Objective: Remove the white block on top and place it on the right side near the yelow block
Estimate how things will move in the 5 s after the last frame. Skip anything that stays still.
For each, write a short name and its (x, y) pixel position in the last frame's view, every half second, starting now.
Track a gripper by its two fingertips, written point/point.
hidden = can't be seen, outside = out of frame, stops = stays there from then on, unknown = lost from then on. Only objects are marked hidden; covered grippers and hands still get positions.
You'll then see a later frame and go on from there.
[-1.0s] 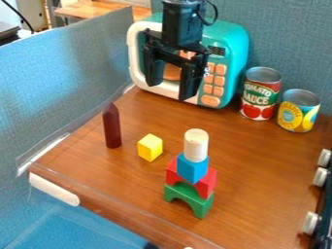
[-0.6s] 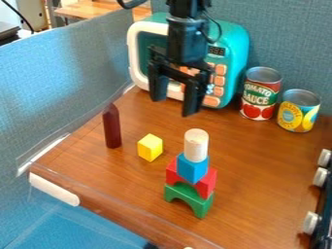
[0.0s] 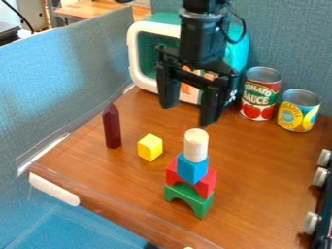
white wooden cylinder block: (196, 145) (196, 145) (196, 145) (196, 144) (189, 137) (180, 129) (173, 134) (168, 155) stops
black robot gripper: (169, 106)/(206, 123) (171, 126)/(204, 145) (174, 132)/(202, 148) (178, 139)/(200, 152) (172, 134)/(192, 145) (165, 126)/(183, 136) (158, 131)/(176, 140) (155, 150)/(171, 160) (157, 153)/(173, 163) (155, 150)/(174, 160) (154, 134)/(183, 146)

